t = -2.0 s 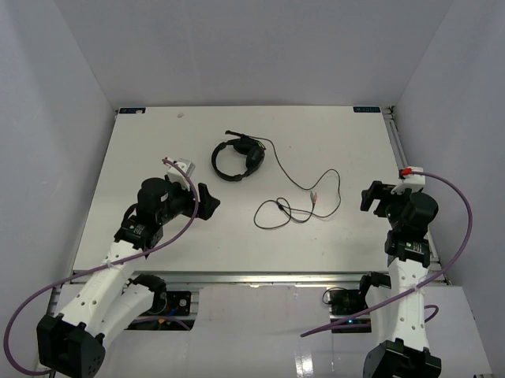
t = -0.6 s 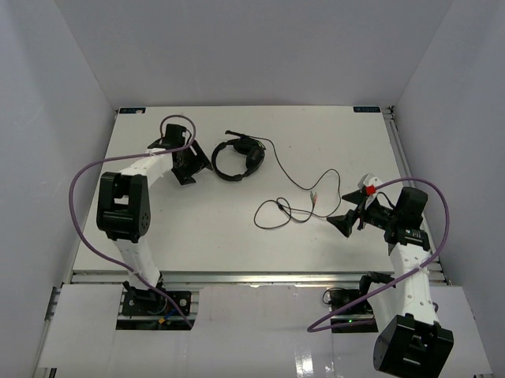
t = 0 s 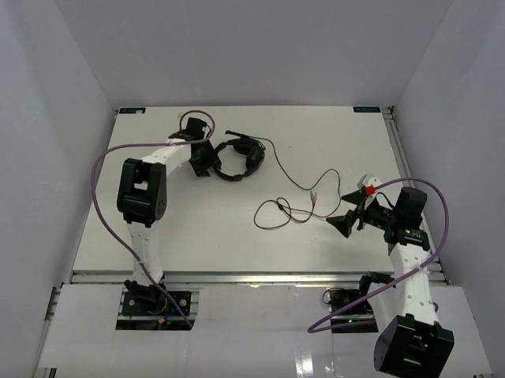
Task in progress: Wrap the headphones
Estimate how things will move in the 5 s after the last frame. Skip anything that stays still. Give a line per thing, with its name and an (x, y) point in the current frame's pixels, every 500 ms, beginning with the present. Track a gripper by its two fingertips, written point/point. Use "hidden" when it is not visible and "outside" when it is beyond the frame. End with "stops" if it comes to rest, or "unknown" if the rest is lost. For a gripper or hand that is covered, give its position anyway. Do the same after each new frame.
black headphones: (239, 156) (239, 156) (241, 163) (244, 168) (243, 168) (246, 167) (241, 161) (233, 145) (227, 138) (221, 133) (228, 110)
thin black headphone cable with plugs: (297, 194) (297, 194) (297, 194) (297, 196) (296, 198) (295, 198) (292, 196) (288, 189) (286, 189) (284, 191) (283, 191)
robot's left gripper: (209, 174)/(220, 168) (211, 170)/(220, 166) (215, 169)/(216, 168) (214, 174)/(215, 174) (215, 172)/(216, 172) (219, 175)/(220, 175) (214, 169)/(215, 169) (210, 155)/(211, 154) (200, 145)/(201, 144) (199, 144)/(200, 144) (212, 132)/(213, 131)
robot's right gripper: (326, 217)/(341, 197) (326, 218)/(340, 197) (326, 217)/(341, 197) (325, 225)/(337, 200) (309, 202)/(318, 174) (279, 198)/(282, 174) (262, 198)/(264, 177) (262, 204)/(262, 192) (265, 201)/(264, 191) (268, 203)/(268, 202) (283, 195)/(283, 194)

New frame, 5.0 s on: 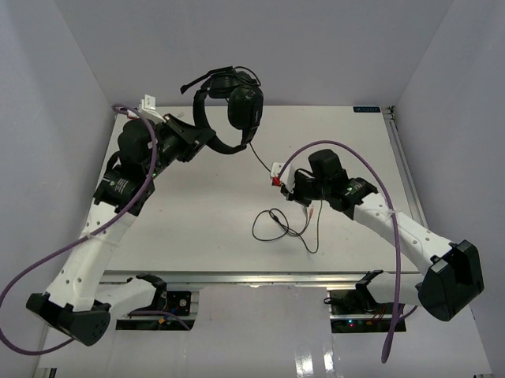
black headphones: (228, 109) (236, 114) (245, 138) (254, 161) (263, 182) (270, 193) (274, 197) (273, 200) (271, 199) (271, 199) (273, 183)
thin black headphone cable with plugs: (282, 191) (282, 193) (282, 197) (281, 201) (280, 205) (281, 205) (282, 204) (282, 201) (282, 199) stops
robot's left gripper: (212, 132)/(213, 131) (213, 135)/(215, 134) (215, 143)/(216, 143) (222, 171)/(224, 171) (233, 187)/(234, 187) (242, 195)/(244, 195) (246, 198)/(248, 198) (246, 200)/(248, 201) (243, 198)/(245, 198) (244, 195)/(245, 195) (246, 182)/(247, 182)
robot's right gripper: (283, 195)/(283, 194) (305, 182)/(305, 182) (288, 171)/(288, 171) (280, 143)/(280, 143) (271, 141)/(271, 141) (266, 141)/(266, 140) (262, 143)/(262, 142) (260, 141)/(260, 139) (269, 139)/(269, 138) (278, 152)/(279, 150) (274, 189)/(274, 187)

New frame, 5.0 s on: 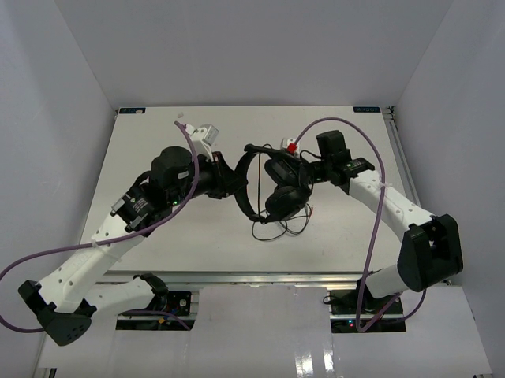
black headphones: (273, 183) (258, 156) (241, 122) (240, 123) (244, 151) (248, 179) (252, 191) (257, 197) (259, 202) (257, 199) (257, 193)
thin black headphone cable with plugs: (281, 197) (272, 185) (263, 174) (263, 174) (266, 185) (268, 197) (267, 200) (263, 198) (262, 197) (263, 195) (265, 191)
robot's left gripper: (246, 180)/(247, 180) (228, 157)/(230, 156) (208, 134)/(209, 133) (192, 125)/(194, 124) (202, 137)/(204, 136) (215, 183)/(217, 183) (227, 194)/(229, 195) (231, 196)/(232, 196) (233, 197)/(234, 197) (229, 189)/(230, 189) (229, 181)/(230, 182)
robot's right gripper: (273, 192)/(274, 190) (272, 209)/(272, 206) (272, 214)/(272, 214) (282, 195)/(282, 195) (275, 191)/(275, 190) (269, 146)/(269, 144) (254, 134)/(254, 132) (248, 131)/(249, 130) (247, 132)/(247, 131) (266, 132)/(266, 130) (274, 145)/(275, 143)

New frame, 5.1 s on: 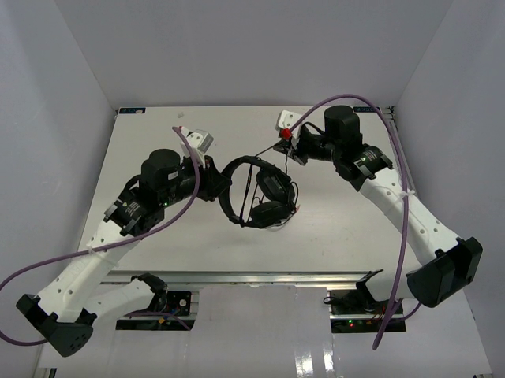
black headphones: (257, 192) (263, 174) (263, 158) (253, 118) (235, 103) (223, 96) (216, 94) (206, 100) (221, 111) (237, 131) (252, 159)
thin black headphone cable with plugs: (265, 191) (268, 180) (263, 168) (249, 143) (239, 133) (232, 129) (228, 130) (223, 128) (234, 134) (249, 144) (260, 162)
robot's left gripper: (230, 180)/(231, 180) (233, 164)/(234, 165) (233, 147)/(235, 147) (219, 117)/(220, 117) (199, 109)/(201, 108) (181, 104)/(183, 103) (179, 110)/(181, 109) (167, 118)/(169, 117) (185, 125)/(187, 124) (200, 141)/(202, 141) (221, 164)/(222, 164)
robot's right gripper: (274, 147)/(275, 146) (264, 164)/(265, 163) (257, 181)/(258, 179) (255, 205)/(255, 203) (262, 204)/(262, 204) (274, 190)/(274, 190) (286, 194)/(286, 194) (299, 179)/(298, 178) (299, 164)/(299, 163) (295, 151)/(295, 150) (279, 147)/(279, 146)

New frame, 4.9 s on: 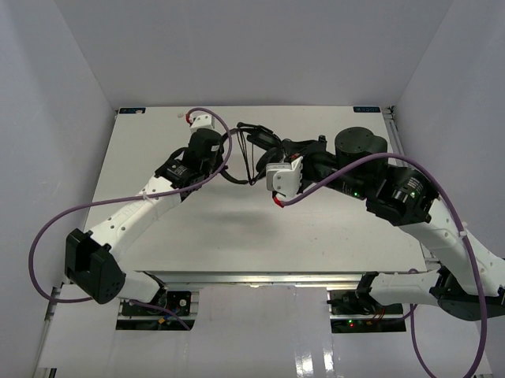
black headphones: (251, 153) (258, 183) (259, 199) (257, 207) (254, 207) (256, 208) stops
thin black headphone cable with plugs: (260, 158) (260, 180) (257, 194) (256, 201) (255, 201) (259, 198) (258, 202) (257, 205) stops
robot's left gripper: (217, 158)/(219, 158) (229, 182)/(230, 182) (234, 190)/(236, 191) (233, 191)/(235, 192) (231, 189)/(232, 190) (234, 190)/(235, 191) stops
robot's right gripper: (282, 145)/(282, 144) (275, 143)/(275, 142) (269, 142)/(269, 141) (271, 143)/(271, 142) (278, 149)/(278, 148) (280, 155)/(280, 154) (275, 165)/(275, 163) (271, 180)/(273, 164) (277, 192)/(273, 166) (281, 196)/(274, 168) (287, 210)/(277, 184)

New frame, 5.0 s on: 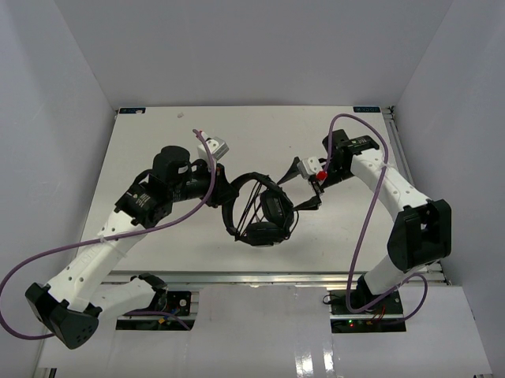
black headphones: (258, 210) (257, 209) (256, 203) (255, 198) (256, 196) (256, 195) (256, 185) (256, 177) (256, 173) (252, 173) (244, 169)
thin black headphone cable with plugs: (255, 209) (253, 208) (251, 202) (249, 196) (249, 195) (249, 193) (247, 184) (245, 176) (244, 173) (242, 172) (237, 167)
robot's left gripper: (237, 192)/(238, 192) (234, 190)/(235, 191) (230, 181)/(232, 182) (230, 178)/(232, 179) (230, 177)/(232, 177) (231, 176)/(233, 177) (228, 170)/(230, 170) (228, 162)/(229, 163) (229, 162)/(230, 162) (228, 163)/(229, 163) (218, 161)/(220, 162)
robot's right gripper: (287, 210)/(277, 184) (289, 216)/(281, 190) (280, 208)/(282, 182) (270, 202)/(273, 179) (255, 205)/(254, 185) (252, 201)/(251, 183) (258, 209)/(256, 183) (257, 197)/(260, 172) (249, 188)/(253, 170) (241, 187)/(243, 179) (249, 193)/(249, 191)

